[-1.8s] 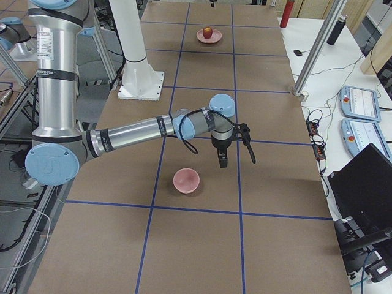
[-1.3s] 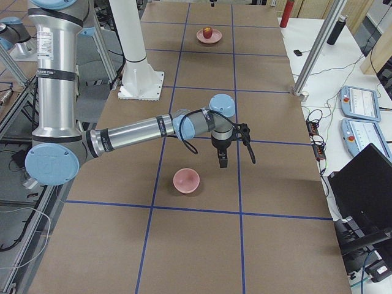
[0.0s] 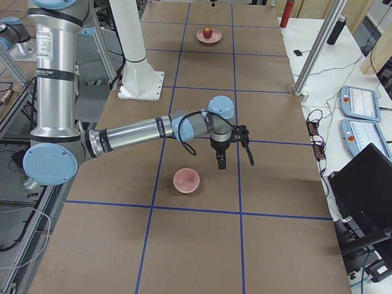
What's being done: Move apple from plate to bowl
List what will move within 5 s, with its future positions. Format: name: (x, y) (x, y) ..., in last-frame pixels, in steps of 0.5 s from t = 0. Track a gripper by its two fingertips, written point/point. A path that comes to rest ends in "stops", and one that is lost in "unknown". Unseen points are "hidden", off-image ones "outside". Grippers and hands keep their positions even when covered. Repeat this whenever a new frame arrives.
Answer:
pink bowl: (186, 181) (186, 181) (186, 181) (186, 181) (186, 181) (186, 181) (197, 159) (213, 124) (230, 89) (234, 82) (233, 84)
robot's left gripper: (216, 2)/(213, 7) (216, 2)/(213, 7) (216, 2)/(213, 7) (216, 2)/(213, 7) (216, 2)/(213, 7) (216, 2)/(213, 7) (216, 2)/(213, 7) (217, 3)/(215, 8) (217, 5)/(215, 10) (217, 6)/(215, 11) (213, 11)/(212, 16)
robot's right gripper: (219, 151)/(221, 168) (208, 162)/(209, 180) (198, 173)/(197, 191) (190, 175)/(190, 193) (187, 182)/(186, 199) (186, 190)/(186, 195) (195, 177)/(195, 177) (225, 125)/(225, 125) (230, 90)/(230, 91) stops

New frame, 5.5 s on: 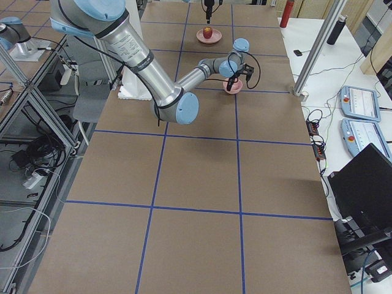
red apple: (208, 32) (208, 32) (208, 33) (208, 34) (208, 34) (214, 42) (226, 58) (236, 73) (234, 78) (232, 82) (232, 84)
robot's left gripper: (210, 17)/(208, 23) (210, 25)/(207, 31) (209, 27)/(206, 34) (209, 29)/(206, 35) (209, 31)/(207, 36) (215, 35)/(213, 39) (226, 49)/(227, 55) (236, 69)/(238, 76) (234, 75)/(235, 83) (231, 77)/(233, 85) (231, 76)/(232, 85)
robot's right gripper: (231, 85)/(229, 90) (232, 85)/(228, 96) (232, 86)/(228, 96) (233, 88)/(229, 100) (236, 107)/(231, 121) (226, 137)/(224, 154) (223, 143)/(221, 161) stops

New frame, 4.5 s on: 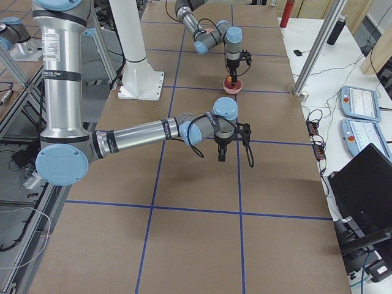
robot's left gripper: (231, 77)/(233, 85) (231, 76)/(232, 85) (225, 58)/(226, 65) (221, 27)/(218, 33) (220, 8)/(216, 14) (220, 7)/(216, 12) (220, 6)/(216, 12) (220, 5)/(218, 11) stops
robot's right gripper: (222, 141)/(221, 158) (222, 141)/(222, 158) (224, 141)/(223, 158) (225, 145)/(225, 164) (224, 149)/(224, 168) (223, 149)/(223, 168) (223, 149)/(223, 167) (224, 147)/(225, 166) stops

